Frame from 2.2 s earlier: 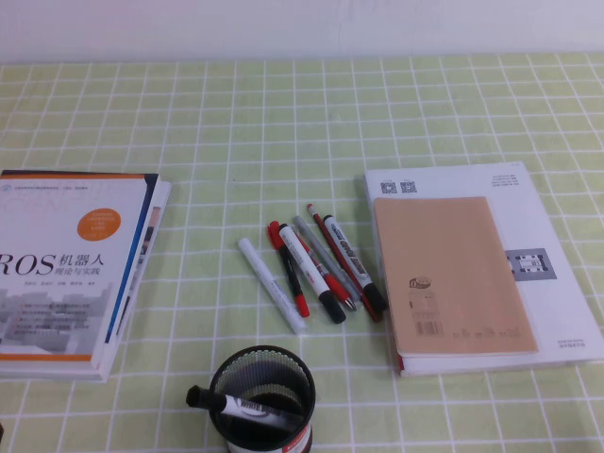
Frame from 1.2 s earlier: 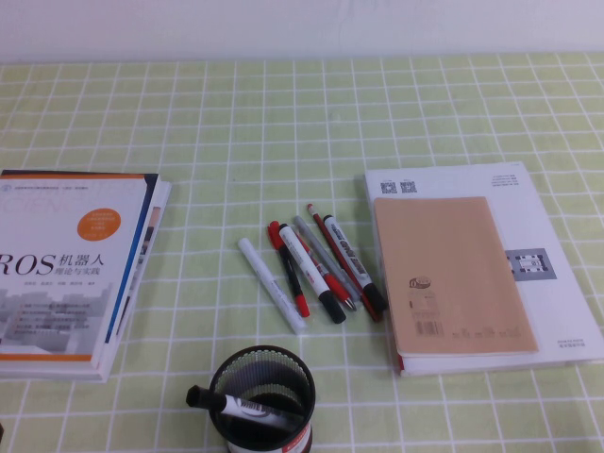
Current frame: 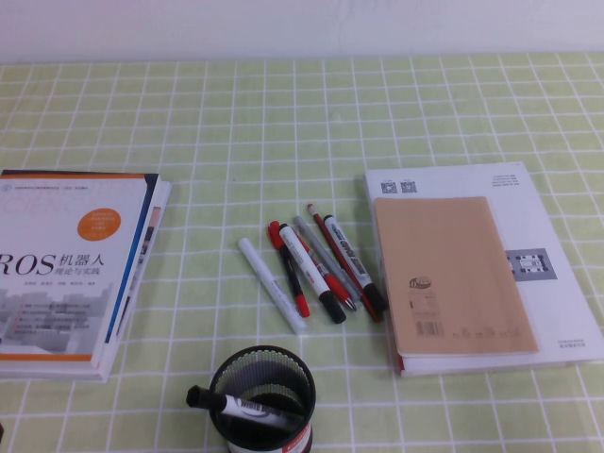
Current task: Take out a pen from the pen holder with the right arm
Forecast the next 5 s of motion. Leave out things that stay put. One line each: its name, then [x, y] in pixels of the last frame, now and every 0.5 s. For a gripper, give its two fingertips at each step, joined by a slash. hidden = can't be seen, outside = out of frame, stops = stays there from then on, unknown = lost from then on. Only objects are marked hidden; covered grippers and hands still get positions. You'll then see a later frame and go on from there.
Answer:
white marker with black cap: [246, 410] [246, 410] [246, 410] [246, 410] [246, 410] hidden hidden hidden hidden [226, 351] [257, 296]
black robot gripper: outside outside [490, 304]/[515, 347] [282, 390]/[302, 451] [225, 406]/[231, 451] [218, 397]/[218, 447] [213, 391]/[206, 438] [212, 390]/[202, 424] [206, 367]/[198, 393] [188, 306]/[182, 341] [212, 233]/[203, 263]

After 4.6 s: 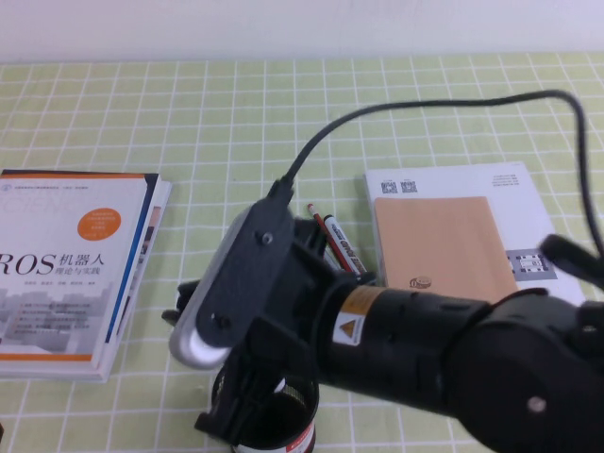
white marker with black cap: [226, 351] [264, 283] [277, 255] [262, 279] [264, 288] stops
black robot gripper: [184, 294]/[179, 330] [219, 218]/[209, 246] [232, 184]/[216, 209] [222, 208]/[199, 236] [225, 213]/[203, 241] [250, 204]/[233, 234] [332, 217]/[322, 248] [464, 344]/[505, 419] [518, 392]/[557, 451] outside outside

